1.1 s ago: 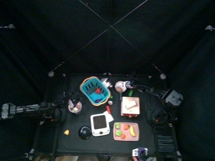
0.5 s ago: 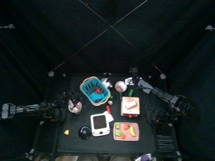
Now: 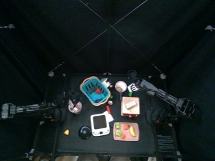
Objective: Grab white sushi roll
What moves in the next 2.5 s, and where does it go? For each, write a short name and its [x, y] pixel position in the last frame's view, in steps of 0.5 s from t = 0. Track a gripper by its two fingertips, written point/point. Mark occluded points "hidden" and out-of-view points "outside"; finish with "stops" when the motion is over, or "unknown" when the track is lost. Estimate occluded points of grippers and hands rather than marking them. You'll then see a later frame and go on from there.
right gripper: [130, 91]/[128, 87] [135, 108]/[131, 102] [134, 110]/[131, 102] [133, 112]/[132, 101] stops

